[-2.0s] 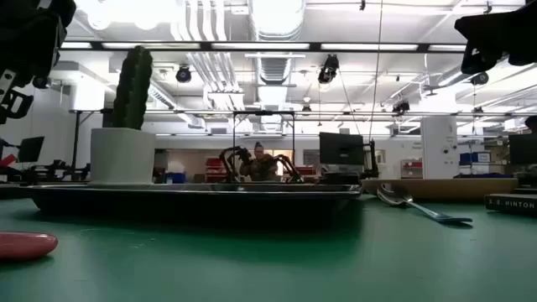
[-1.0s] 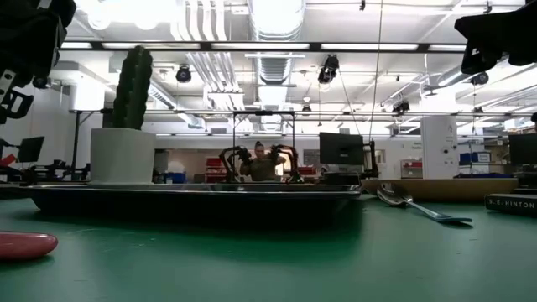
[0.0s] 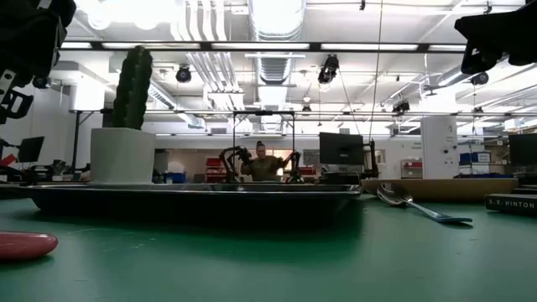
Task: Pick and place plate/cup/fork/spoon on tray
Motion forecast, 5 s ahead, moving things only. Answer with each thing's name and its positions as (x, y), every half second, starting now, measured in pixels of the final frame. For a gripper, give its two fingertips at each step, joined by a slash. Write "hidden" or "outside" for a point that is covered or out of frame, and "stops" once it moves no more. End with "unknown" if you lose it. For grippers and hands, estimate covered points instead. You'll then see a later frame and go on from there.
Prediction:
left gripper: (74, 8)/(65, 32) (74, 8)/(66, 32) (71, 8)/(63, 29) (50, 8)/(45, 17) outside outside outside outside outside outside outside
right gripper: (456, 23)/(457, 27) (456, 18)/(458, 22) (458, 0)/(461, 3) outside outside outside outside outside outside outside outside

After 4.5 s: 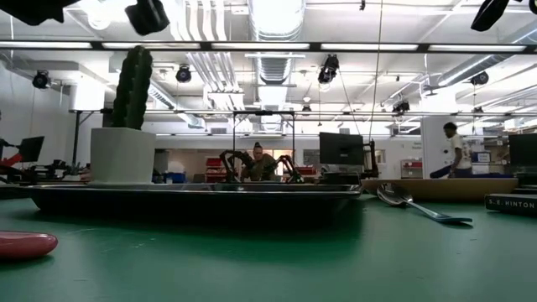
left gripper: outside outside (224, 38)/(216, 39) (202, 40)/(195, 40) (167, 43)/(160, 42) (131, 47)/(125, 44) outside outside outside outside outside

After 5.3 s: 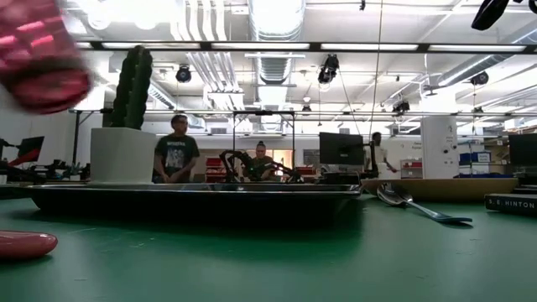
red faceted cup: (35, 52) (79, 85) (122, 118) (129, 130) (126, 138) (124, 144) stops
left gripper: outside outside (141, 93)/(139, 90) (139, 98)/(139, 94) (137, 104)/(138, 100) (136, 108)/(137, 104) outside outside outside outside outside
right gripper: outside outside outside outside outside outside outside outside (416, 37)/(418, 41) (405, 91)/(409, 91) (404, 135)/(403, 134)

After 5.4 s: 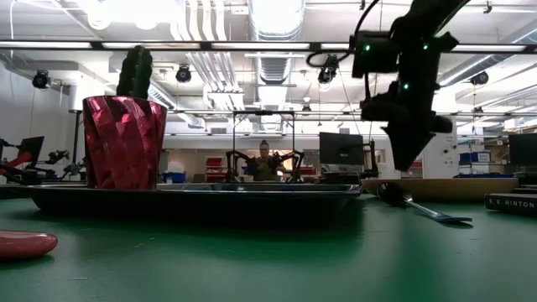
tan wooden plate: (440, 190) (440, 190) (441, 190) (441, 190) (446, 183) (432, 160) (366, 137) (300, 140) (270, 152) (264, 165) (260, 176)
right gripper: (404, 171)/(399, 169) (406, 180)/(394, 177) (406, 175)/(402, 173) (411, 187)/(420, 183) (420, 187)/(425, 177) (405, 155)/(407, 148) (347, 124)/(350, 119) (296, 127)/(300, 122) (278, 147)/(282, 142) (274, 163)/(279, 158) (272, 171)/(276, 167)

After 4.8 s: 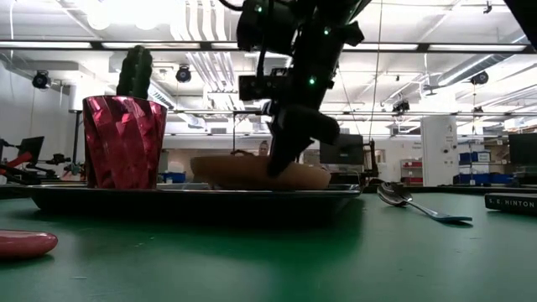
tan wooden plate: (260, 174) (259, 180) (258, 184) stops
blue-handled spoon: (419, 204) (419, 204) (419, 204) (419, 204) (419, 204) (413, 203) (411, 203) (419, 204) (439, 194) (439, 164) (382, 124)
blue-handled fork: (421, 207) (421, 207) (421, 207) (421, 207) (421, 207) (415, 207) (413, 206) (420, 207) (440, 197) (439, 166) (382, 126)
right gripper: (271, 176)/(276, 171) (274, 163)/(275, 160) (288, 137)/(286, 135) (319, 95)/(315, 91) (385, 157)/(376, 153) (416, 195)/(400, 195) (412, 184)/(395, 182) (404, 203)/(408, 200) (415, 200)/(415, 197) (408, 171)/(404, 168) (352, 130)/(349, 127)

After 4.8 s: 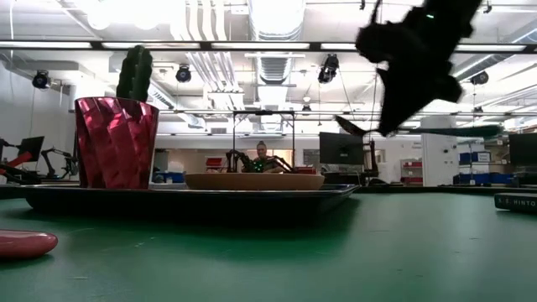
blue-handled spoon: (418, 129) (327, 116) (271, 143) (249, 161) (238, 173) (236, 181) (233, 188) stops
blue-handled fork: (418, 132) (327, 118) (271, 145) (249, 163) (238, 176) (236, 184) (233, 190) (229, 193) stops
right gripper: (384, 136)/(381, 133) (304, 121)/(300, 118) (256, 147)/(253, 144) (234, 166)/(231, 163) (222, 178)/(219, 175) (221, 185)/(219, 182) (221, 189)/(221, 186) (222, 167)/(223, 163) (229, 134)/(226, 130) (242, 180)/(245, 177) (251, 181)/(254, 179)

